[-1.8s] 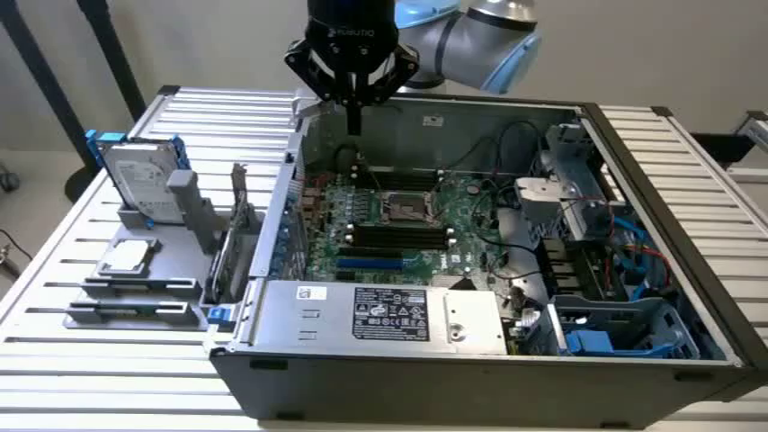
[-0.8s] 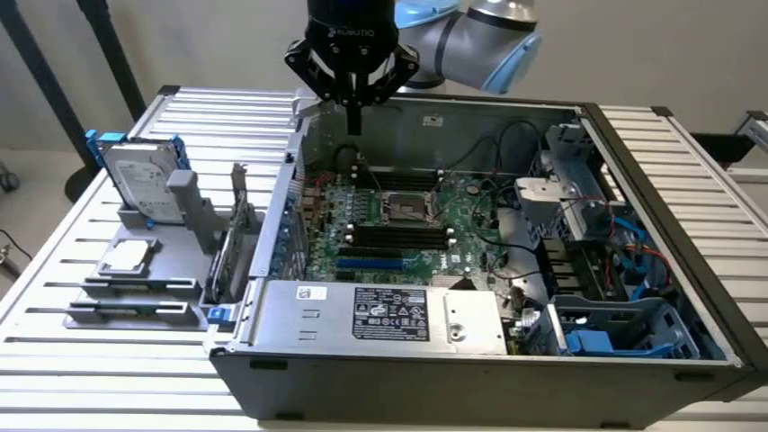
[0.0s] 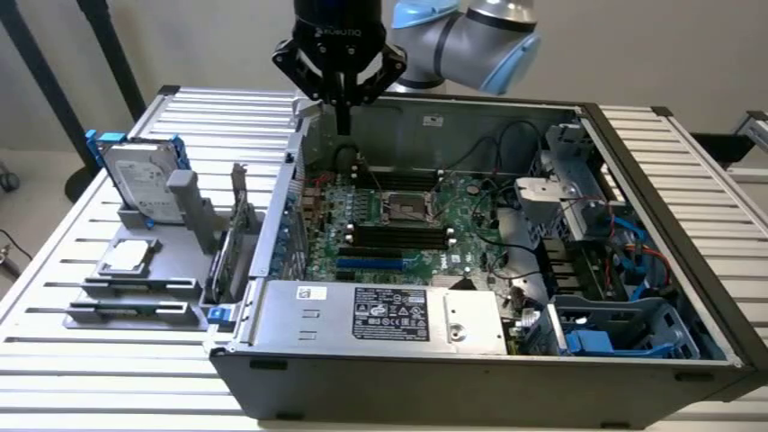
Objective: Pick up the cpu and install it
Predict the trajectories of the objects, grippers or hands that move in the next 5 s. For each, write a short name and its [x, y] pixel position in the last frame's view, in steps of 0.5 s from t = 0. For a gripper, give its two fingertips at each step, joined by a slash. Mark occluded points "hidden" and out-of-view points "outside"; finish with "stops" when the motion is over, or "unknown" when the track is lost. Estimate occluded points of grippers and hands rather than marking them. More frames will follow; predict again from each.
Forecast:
gripper: [342, 131]/[342, 131] [322, 130]/[321, 130] [302, 131]/[301, 131] [282, 132]/[281, 132] [262, 132]/[261, 132] [242, 132]/[241, 132] [222, 131]/[221, 131] [202, 132]/[201, 132] [182, 132]/[181, 132] [162, 133]/[161, 133] [142, 134]/[142, 134]

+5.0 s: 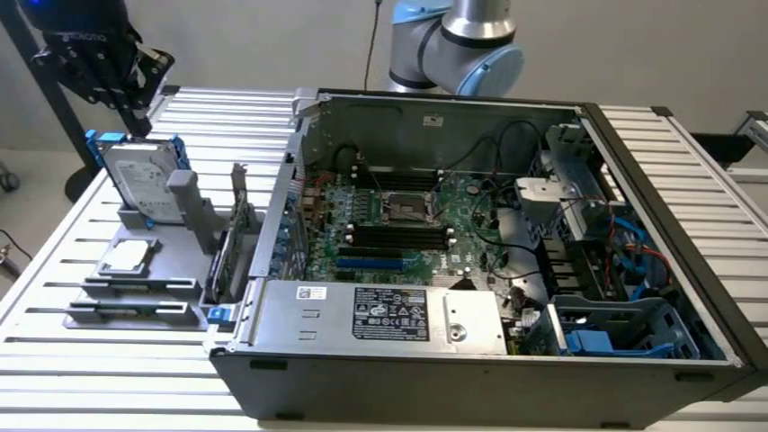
gripper: [142, 134]/[142, 134] [123, 136]/[122, 136] [104, 138]/[104, 138] [92, 140]/[92, 140] [90, 142]/[89, 142] [89, 142]/[89, 142] [89, 142]/[89, 142] [90, 142]/[89, 142] [97, 143]/[81, 141] [107, 144]/[71, 141] [113, 150]/[70, 146]

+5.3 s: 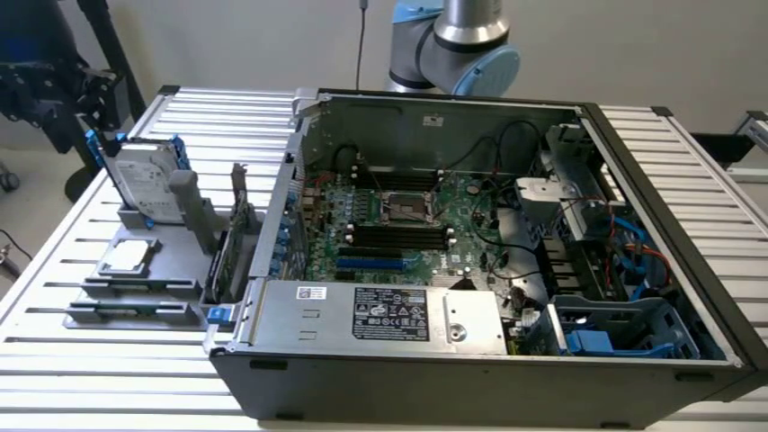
gripper: [115, 154]/[71, 150] [117, 160]/[75, 157] [120, 167]/[78, 164] [122, 173]/[80, 170] [123, 181]/[82, 178] [124, 188]/[83, 185] [125, 195]/[84, 192] [128, 201]/[82, 198] [129, 208]/[83, 205] [130, 215]/[85, 212] [132, 222]/[87, 219]

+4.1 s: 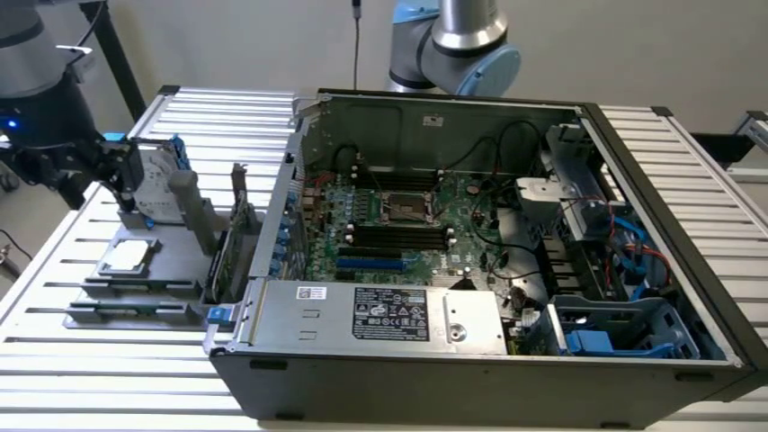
gripper: [129, 210]/[83, 207] [131, 216]/[85, 214] [132, 223]/[87, 220] [134, 229]/[90, 226] [137, 234]/[93, 231] [140, 239]/[97, 236] [143, 243]/[100, 241] [145, 248]/[103, 245] stops

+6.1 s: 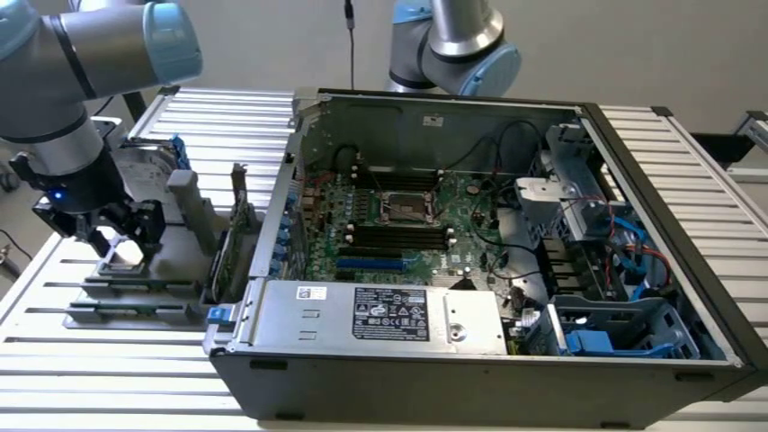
square silver CPU: [126, 256] [126, 256] [126, 256] [126, 256] [126, 256] [126, 256] [126, 256] [126, 256] [126, 254] [123, 250] [117, 243]

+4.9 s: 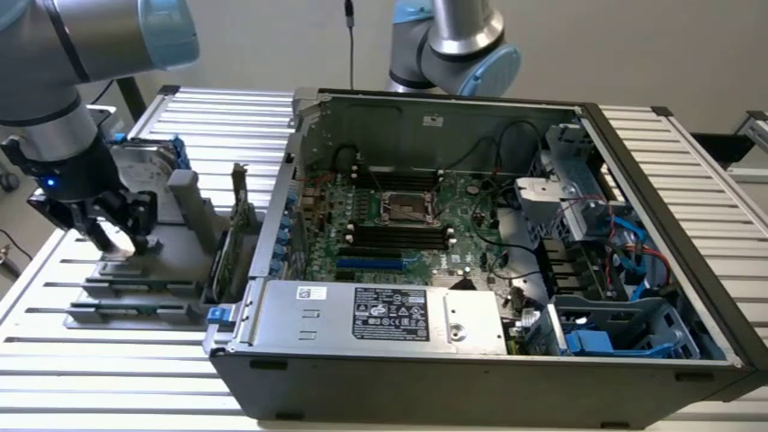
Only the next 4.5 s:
square silver CPU: [119, 245] [112, 234] [108, 222] [106, 210] [107, 198] [118, 185] [130, 172] [144, 158] [159, 145] [175, 134]
gripper: [143, 249]/[109, 248] [136, 239]/[102, 237] [130, 228]/[95, 226] [128, 216]/[91, 214] [131, 204]/[93, 202] [141, 191]/[102, 189] [153, 176]/[113, 174] [167, 163]/[125, 160] [182, 150]/[139, 147] [198, 138]/[155, 135]

